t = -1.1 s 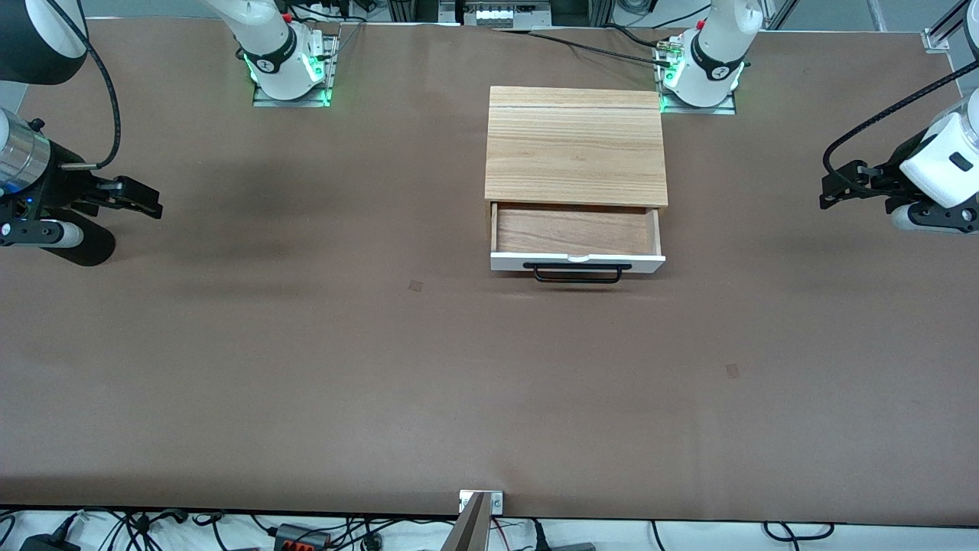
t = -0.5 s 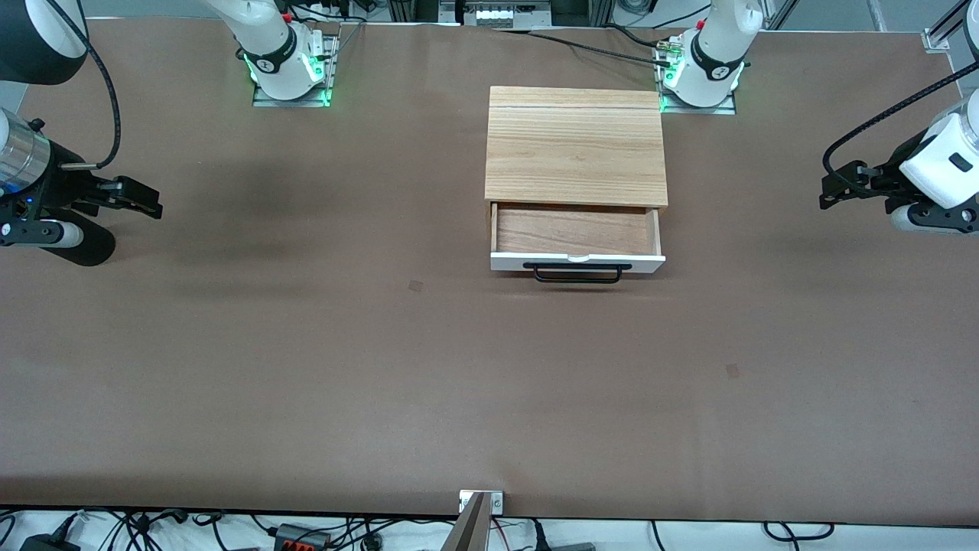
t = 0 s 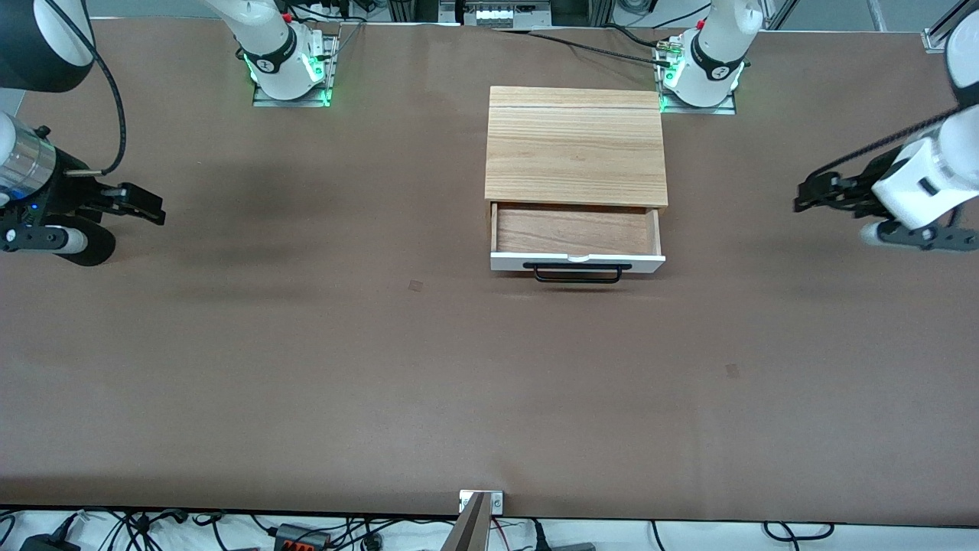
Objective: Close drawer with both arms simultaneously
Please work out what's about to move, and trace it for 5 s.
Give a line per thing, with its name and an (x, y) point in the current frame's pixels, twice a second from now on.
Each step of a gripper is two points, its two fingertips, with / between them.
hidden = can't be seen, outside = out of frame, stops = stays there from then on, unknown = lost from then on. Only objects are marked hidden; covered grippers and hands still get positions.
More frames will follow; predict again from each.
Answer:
white-fronted wooden drawer: (577, 242) (577, 242) (577, 242) (577, 242) (577, 242) (577, 237) (577, 223) (575, 213) stops
robot's left gripper: (794, 207)/(848, 213) (730, 265)/(773, 272) (658, 310)/(696, 318) (603, 314)/(638, 319) (596, 289)/(629, 296) (594, 279)/(627, 286) (596, 260)/(628, 266) (598, 234)/(628, 240) (597, 224)/(628, 230) (601, 224)/(631, 230) (654, 244)/(693, 251)
robot's right gripper: (104, 219)/(161, 221) (203, 258)/(255, 262) (371, 267)/(413, 276) (438, 275)/(479, 283) (460, 274)/(502, 281) (473, 254)/(515, 259) (478, 232)/(520, 236) (478, 217)/(520, 216) (476, 218)/(518, 216) (436, 249)/(481, 250) (362, 267)/(409, 275)

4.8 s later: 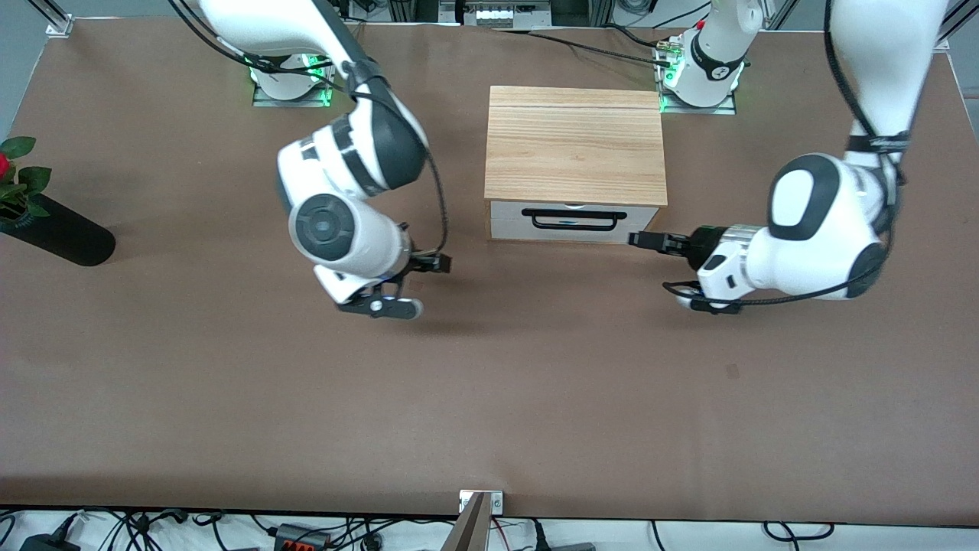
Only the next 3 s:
robot's left gripper: (627, 237)/(660, 243) (716, 257)/(766, 264) (795, 237)/(855, 238) (814, 216)/(874, 214) (808, 212)/(867, 210) (806, 208)/(865, 207) unknown
robot's right gripper: (392, 261)/(439, 266) (279, 275)/(326, 293) (146, 271)/(194, 294) (99, 244)/(156, 253) (110, 213)/(167, 220) (118, 211)/(175, 217) unknown

